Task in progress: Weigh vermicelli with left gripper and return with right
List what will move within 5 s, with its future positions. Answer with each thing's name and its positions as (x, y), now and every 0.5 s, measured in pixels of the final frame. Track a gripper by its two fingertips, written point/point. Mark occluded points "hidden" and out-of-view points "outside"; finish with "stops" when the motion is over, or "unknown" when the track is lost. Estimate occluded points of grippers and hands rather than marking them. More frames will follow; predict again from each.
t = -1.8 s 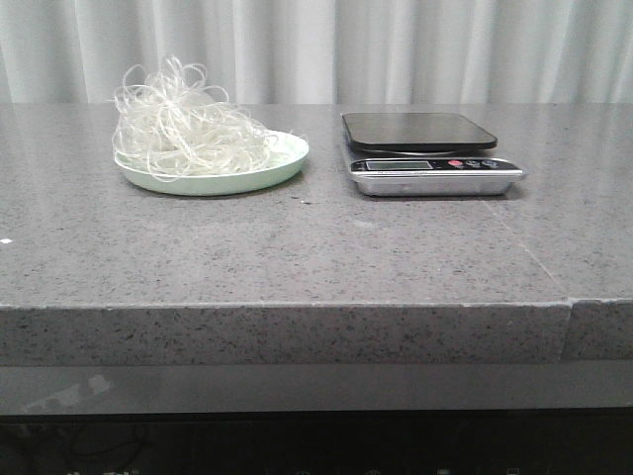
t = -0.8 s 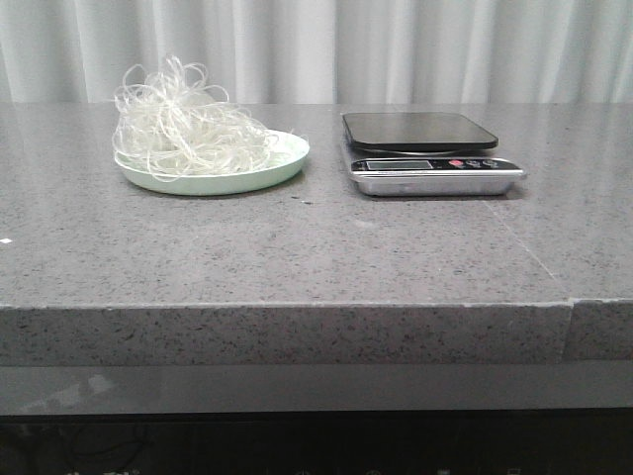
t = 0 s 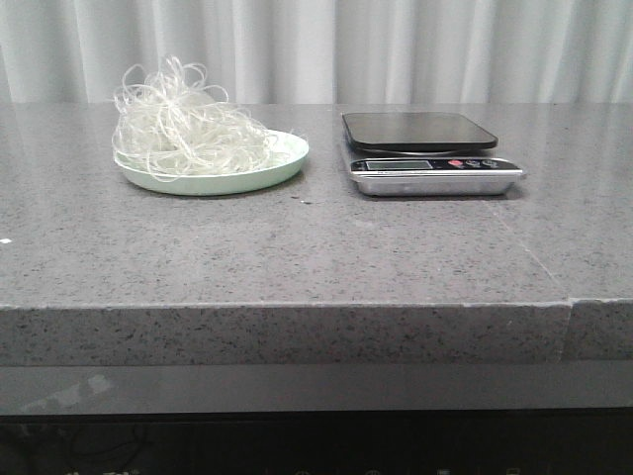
white vermicelli bundle: (188, 130) (188, 130) (188, 130) (188, 130) (188, 130) (188, 130) (188, 130) (189, 134) (192, 121) (196, 103) (276, 56)
left gripper: outside outside outside outside outside (47, 23)/(129, 26) (100, 48)/(174, 56) (150, 91)/(213, 102) (164, 78)/(215, 87) (177, 51)/(212, 59) (184, 36)/(211, 42)

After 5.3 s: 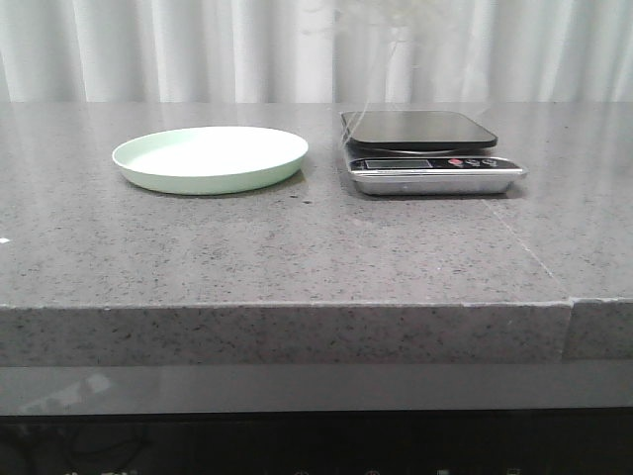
white vermicelli bundle: (388, 2) (431, 46) (414, 88) (408, 97) stops

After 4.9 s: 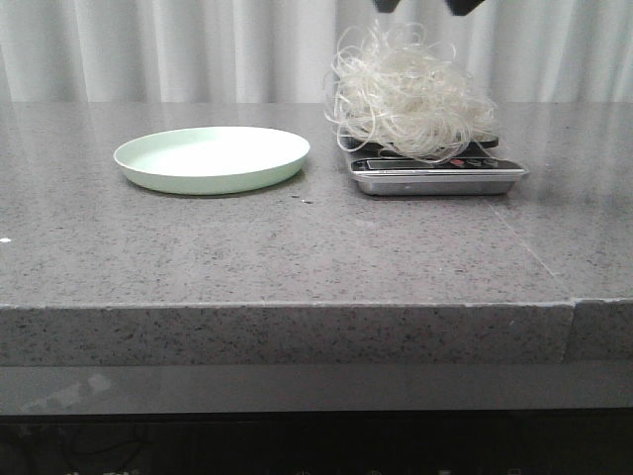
white vermicelli bundle: (408, 97) (409, 105) (410, 105) (307, 78) (204, 52) (193, 90) (183, 128) stops
right gripper: (385, 12)/(459, 15) (351, 97)/(415, 87) (367, 90)/(398, 82) outside outside outside (183, 18)/(242, 16) outside outside outside outside

